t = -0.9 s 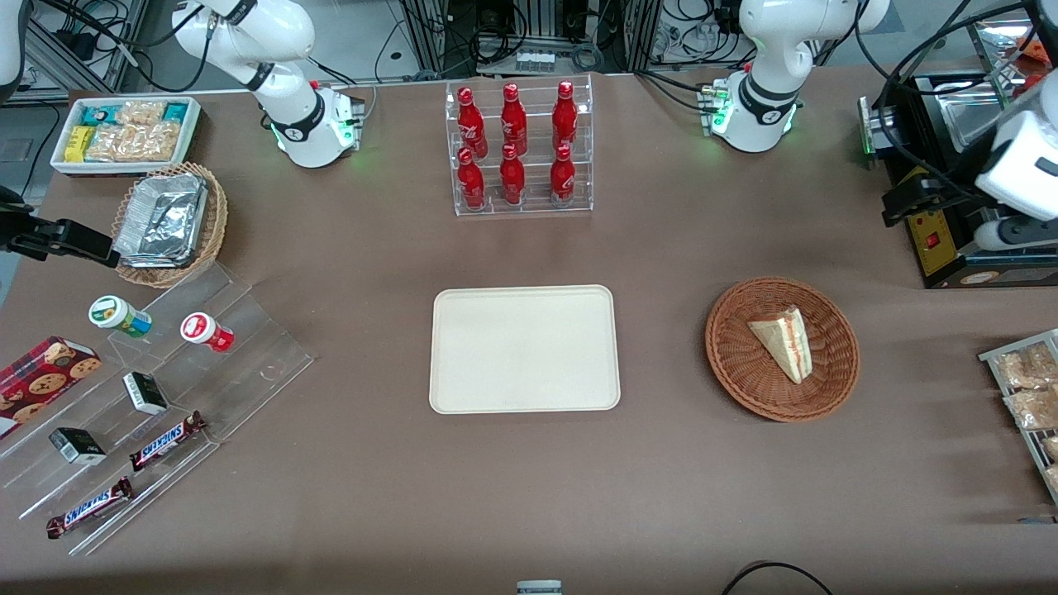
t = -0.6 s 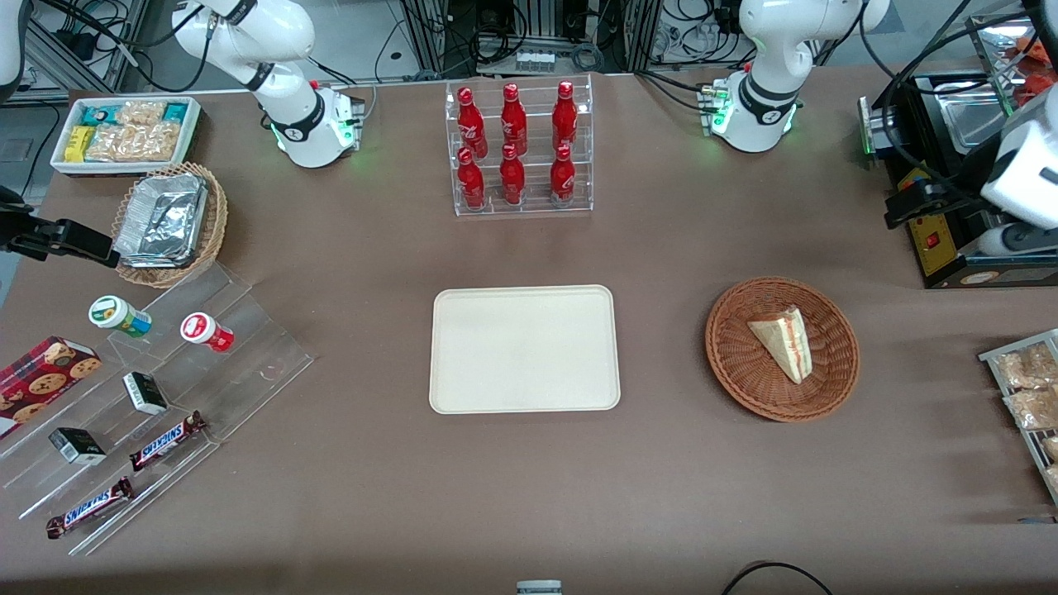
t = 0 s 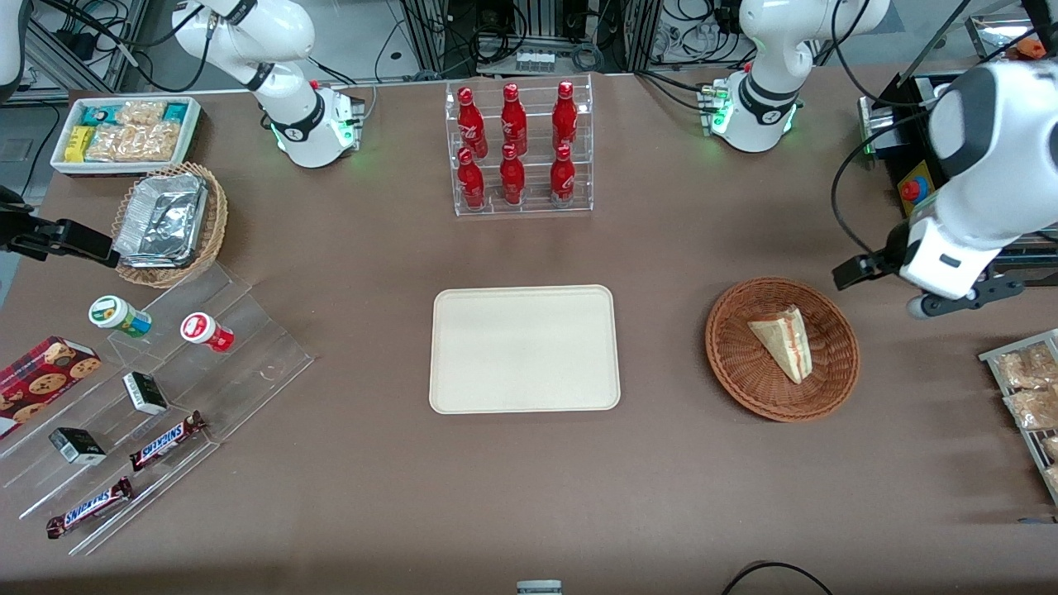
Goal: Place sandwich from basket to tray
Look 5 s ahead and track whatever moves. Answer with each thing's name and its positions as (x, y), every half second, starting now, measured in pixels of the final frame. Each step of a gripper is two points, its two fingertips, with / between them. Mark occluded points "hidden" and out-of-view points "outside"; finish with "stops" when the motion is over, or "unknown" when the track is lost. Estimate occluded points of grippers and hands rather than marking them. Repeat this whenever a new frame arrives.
triangular sandwich: (785, 342) (785, 342) (785, 344) (785, 344) (785, 344) (734, 342) (678, 341) (635, 343) (598, 346) (564, 349) (564, 349)
gripper: (840, 285)/(893, 270) (808, 314)/(849, 291) (782, 331)/(820, 308) (771, 337)/(801, 319) (780, 332)/(790, 326) (783, 325)/(789, 322) (689, 311)/(697, 310) (596, 315)/(604, 314) (566, 329)/(573, 329) (558, 332)/(572, 332) (543, 335)/(587, 335)

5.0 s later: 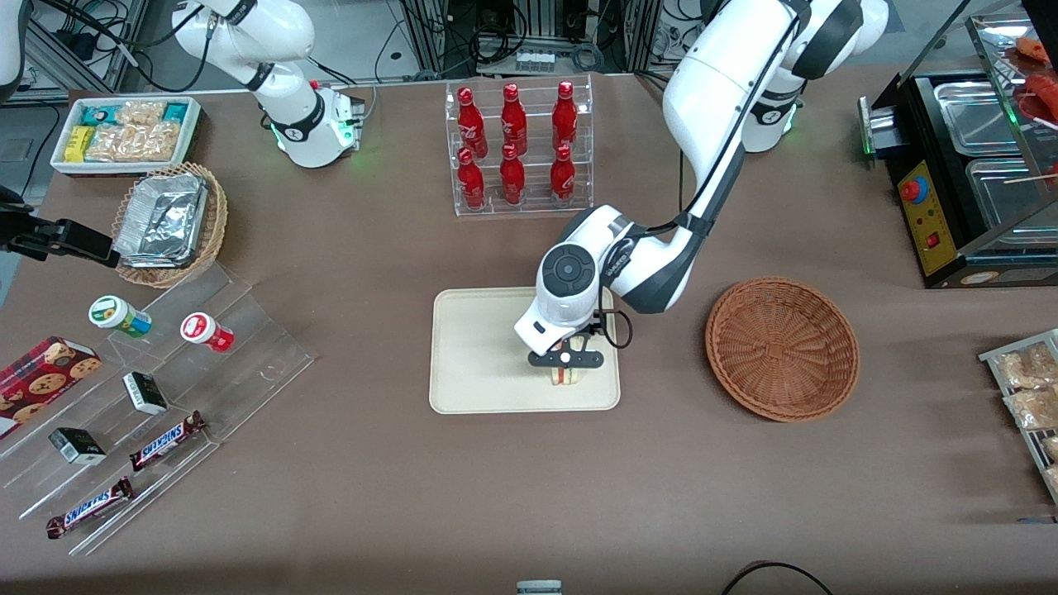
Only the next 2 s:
gripper: (544, 335)/(586, 335) (569, 343)/(616, 340) (661, 353)/(713, 351) (769, 342)/(824, 338) (858, 262)/(925, 252)

